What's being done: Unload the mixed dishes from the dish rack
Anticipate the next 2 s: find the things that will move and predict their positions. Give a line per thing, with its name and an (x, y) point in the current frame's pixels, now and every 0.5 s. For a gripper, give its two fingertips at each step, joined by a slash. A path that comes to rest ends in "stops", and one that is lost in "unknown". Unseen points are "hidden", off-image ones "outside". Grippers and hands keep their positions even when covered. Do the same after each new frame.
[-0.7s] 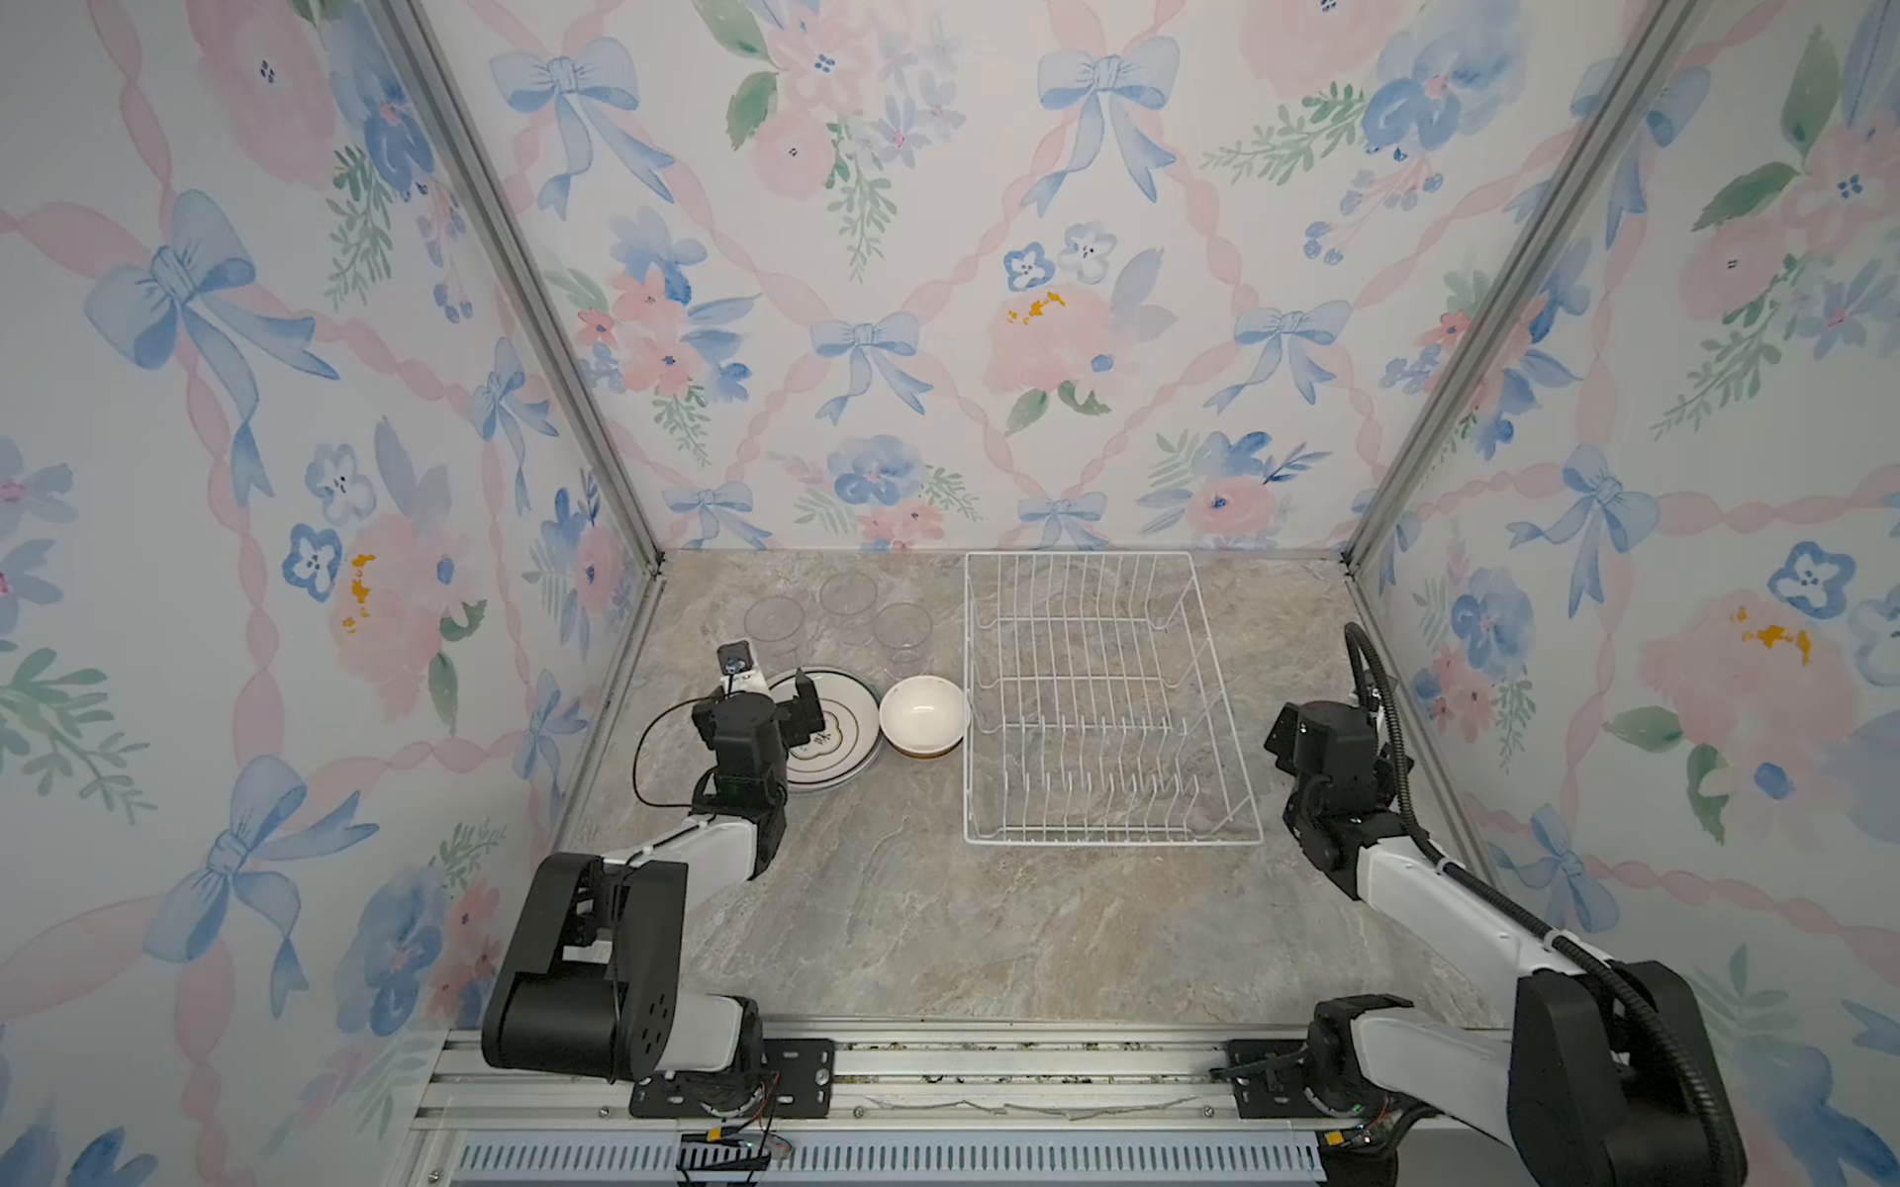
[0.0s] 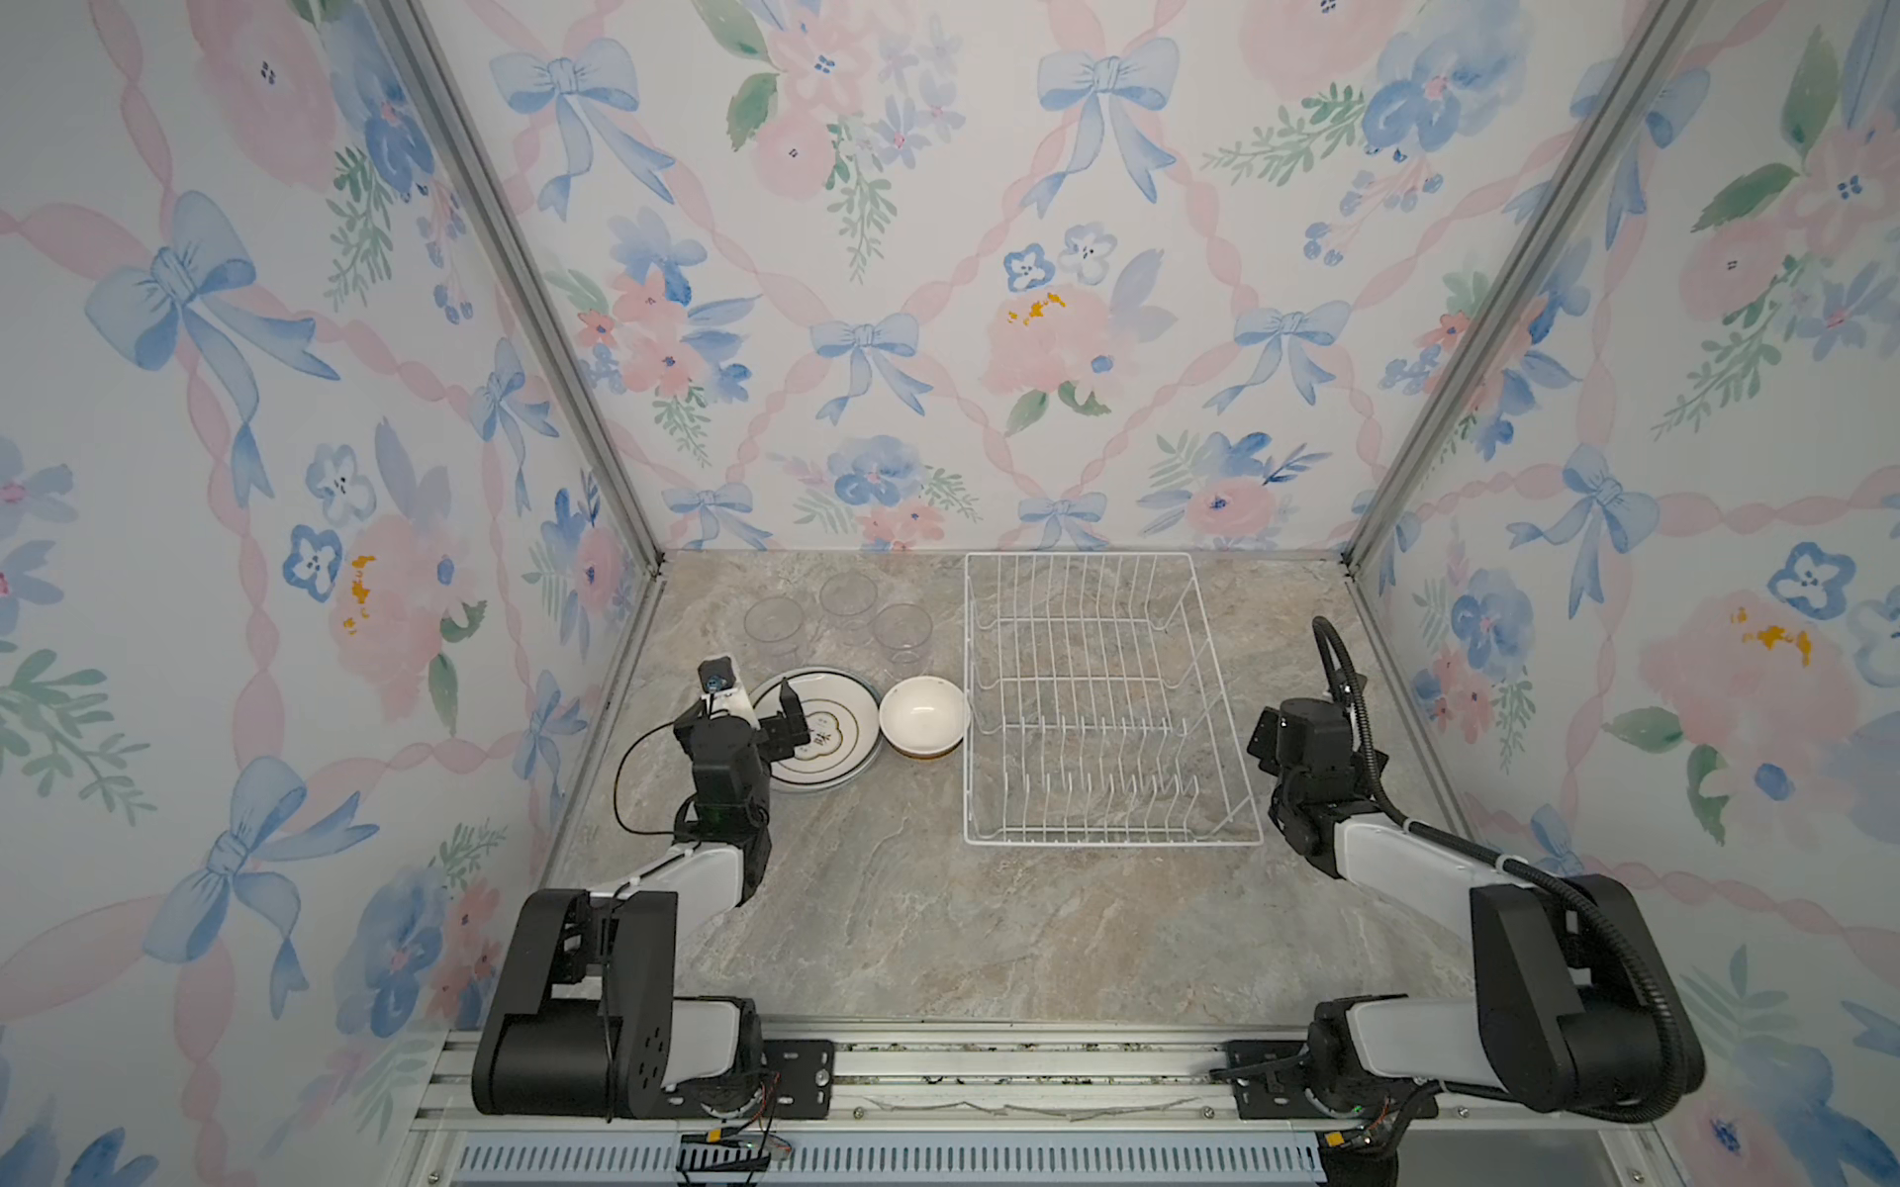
robot's left gripper: (711, 699)/(786, 684) (723, 725)/(797, 714) (720, 724)/(793, 715) (742, 722)/(815, 722) (740, 722)/(814, 722)
robot's right gripper: (1282, 718)/(1357, 748) (1273, 712)/(1348, 737) (1256, 702)/(1332, 718) stops

